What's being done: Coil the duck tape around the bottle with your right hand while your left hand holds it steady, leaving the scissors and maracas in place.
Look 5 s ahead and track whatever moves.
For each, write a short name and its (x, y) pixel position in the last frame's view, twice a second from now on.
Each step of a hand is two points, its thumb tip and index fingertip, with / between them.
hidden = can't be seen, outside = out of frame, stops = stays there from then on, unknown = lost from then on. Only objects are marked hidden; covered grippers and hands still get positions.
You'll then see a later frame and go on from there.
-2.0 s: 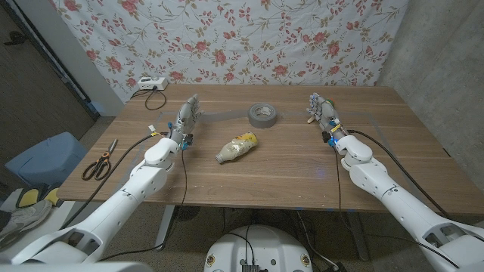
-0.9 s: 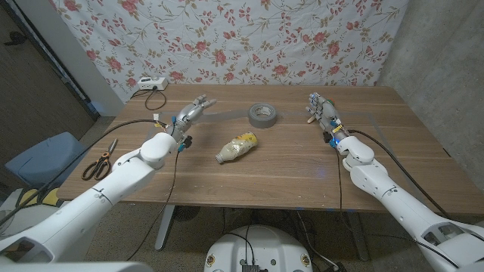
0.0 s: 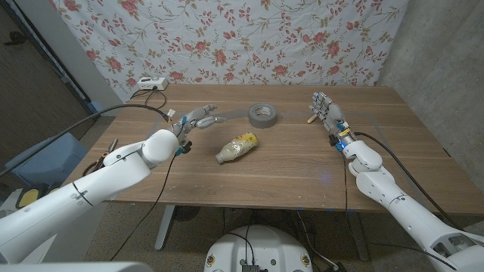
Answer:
plastic bottle with yellow label: (237, 147) (237, 147) (237, 147) (237, 147) (237, 147) (237, 147) (237, 147) (239, 146) (236, 145) (235, 142) (231, 132)
left robot hand: (226, 119)/(216, 107) (230, 128)/(222, 113) (235, 137)/(228, 121) (237, 147)/(229, 128) (237, 155)/(227, 136) (237, 159)/(224, 142) (239, 161)/(224, 145) (237, 160)/(225, 146) (233, 157)/(225, 144) (233, 153)/(225, 141) (229, 144)/(221, 132)
right robot hand: (310, 107)/(316, 93) (311, 106)/(318, 91) (314, 106)/(321, 92) (317, 106)/(324, 92) (319, 106)/(326, 92) (321, 106)/(329, 93) (322, 107)/(331, 93) (322, 107)/(332, 96) (323, 107)/(332, 95) (322, 107)/(330, 95) (319, 104)/(322, 90)

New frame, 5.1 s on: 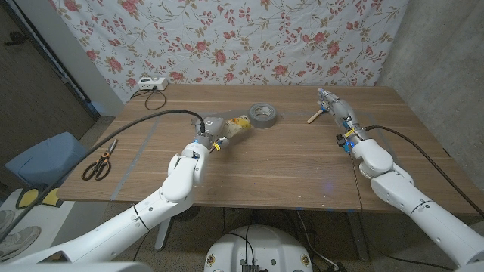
plastic bottle with yellow label: (230, 130) (223, 117) (217, 109) (213, 107) (209, 105) (209, 104) (209, 103) (210, 102) stops
left robot hand: (228, 142)/(220, 130) (222, 130)/(213, 118) (216, 122)/(207, 110) (212, 121)/(203, 108) (209, 120)/(199, 106) (209, 119)/(198, 106) (210, 118)/(199, 105) (211, 117)/(199, 103) (213, 115)/(200, 102) stops
right robot hand: (318, 103)/(320, 89) (301, 98)/(298, 85) (280, 95)/(281, 88) (268, 101)/(269, 91) (256, 106)/(257, 94) (253, 112)/(254, 100) (257, 119)/(255, 107) (260, 124)/(257, 110) (260, 125)/(258, 113) (262, 125)/(260, 114) (263, 124)/(264, 115)

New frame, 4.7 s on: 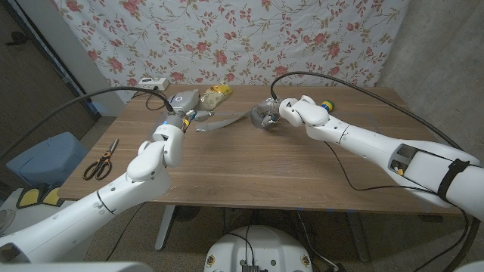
plastic bottle with yellow label: (212, 99) (212, 99) (213, 98) (213, 98) (213, 97) (213, 97) (214, 96) (217, 97) (221, 97) (227, 97) (233, 102)
gray duct tape roll: (264, 116) (268, 119) (272, 122) (276, 125) (269, 113) (269, 102) (269, 91) (263, 70) (255, 56) (247, 47) (239, 43)
left robot hand: (214, 113)/(201, 100) (215, 112)/(202, 100) (215, 112)/(202, 99) (216, 112)/(203, 99) (216, 112)/(202, 98) (216, 111)/(202, 98) (216, 111)/(203, 97) (218, 110)/(205, 97) (223, 110)/(210, 97) (228, 111)/(217, 96) (233, 115)/(224, 96)
right robot hand: (263, 125)/(262, 114) (263, 124)/(265, 115) (263, 124)/(269, 117) (262, 123)/(272, 118) (260, 102)/(269, 107) (267, 84)/(271, 98) (272, 71)/(271, 87) (270, 50)/(266, 67) (263, 34)/(259, 53) (253, 23)/(251, 43) (246, 17)/(243, 39)

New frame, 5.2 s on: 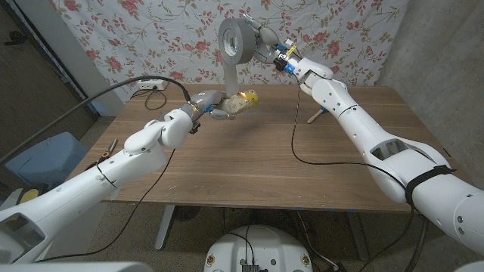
plastic bottle with yellow label: (235, 104) (232, 106) (226, 99) (217, 91) (209, 83) (201, 75) (193, 68) (194, 66) (203, 66) (222, 66) (235, 65)
gray duct tape roll: (237, 41) (238, 39) (246, 42) (250, 42) (254, 42) stops
left robot hand: (234, 118)/(227, 97) (231, 119)/(224, 98) (228, 114)/(216, 94) (221, 105)/(207, 89) (214, 97)/(197, 83) (206, 91)/(189, 79) (198, 88)/(181, 76) (200, 85)/(183, 79) (212, 83)/(208, 83) (233, 84)/(235, 86) (249, 85)/(252, 86)
right robot hand: (244, 14)/(241, 36) (246, 11)/(243, 35) (254, 14)/(250, 38) (259, 15)/(254, 39) (264, 16)/(258, 39) (266, 16)/(259, 40) (267, 16)/(259, 40) stops

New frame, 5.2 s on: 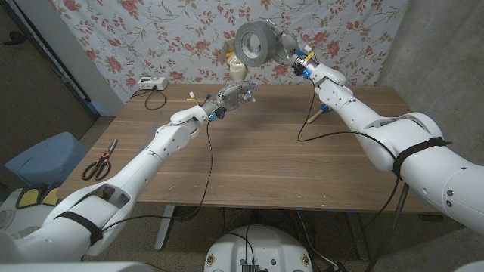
plastic bottle with yellow label: (237, 66) (237, 66) (240, 66) (238, 66) (240, 73) (238, 75) (234, 78) (235, 79) (238, 77) (240, 71) (246, 64)
gray duct tape roll: (256, 44) (256, 43) (258, 44) (258, 44) (256, 48) (256, 48) (262, 44) (267, 46) (273, 52) (281, 58) (283, 59)
left robot hand: (252, 85)/(256, 85) (250, 84)/(259, 86) (250, 79)/(248, 85) (240, 71)/(250, 83) (243, 69)/(234, 75) (243, 70)/(231, 71) (240, 76)/(224, 67) (241, 76)/(226, 67) (243, 75)/(229, 66) (245, 70)/(231, 62) (249, 63)/(236, 56)
right robot hand: (266, 20)/(259, 42) (267, 19)/(260, 41) (269, 19)/(262, 42) (269, 18)/(262, 42) (265, 22)/(259, 45) (265, 22)/(260, 45) (273, 17)/(266, 41) (278, 20)/(271, 44) (283, 28)/(278, 51) (288, 36)/(286, 57) (293, 41)/(287, 58)

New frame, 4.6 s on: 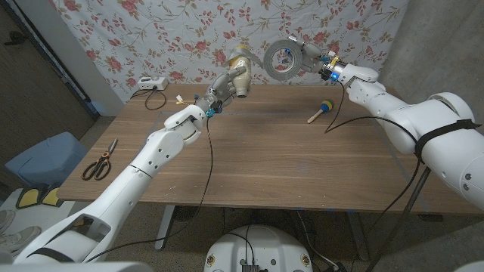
plastic bottle with yellow label: (240, 70) (247, 63) (246, 59) (245, 55) (244, 53) (244, 53) (245, 53) (245, 52) (244, 49) (244, 45) (247, 46)
gray duct tape roll: (283, 60) (283, 59) (267, 69) (254, 77) (256, 75) (256, 77) (256, 77) (256, 77) (255, 72) (258, 66) (262, 66)
left robot hand: (245, 69)/(231, 61) (250, 61)/(237, 55) (247, 57)/(234, 52) (245, 53)/(232, 49) (245, 51)/(231, 48) (245, 51)/(231, 47) (246, 51)/(232, 47) (246, 50)/(232, 46) (244, 47)/(231, 44) (244, 43)/(230, 41) (248, 42)/(233, 41)
right robot hand: (290, 37)/(287, 58) (293, 42)/(287, 58) (287, 37)/(281, 51) (280, 34)/(276, 44) (274, 42)/(273, 44) (269, 65)/(270, 59) (267, 81)/(270, 71) (258, 82)/(264, 68) (255, 77)/(262, 61) (256, 72)/(263, 55) (257, 71)/(266, 54)

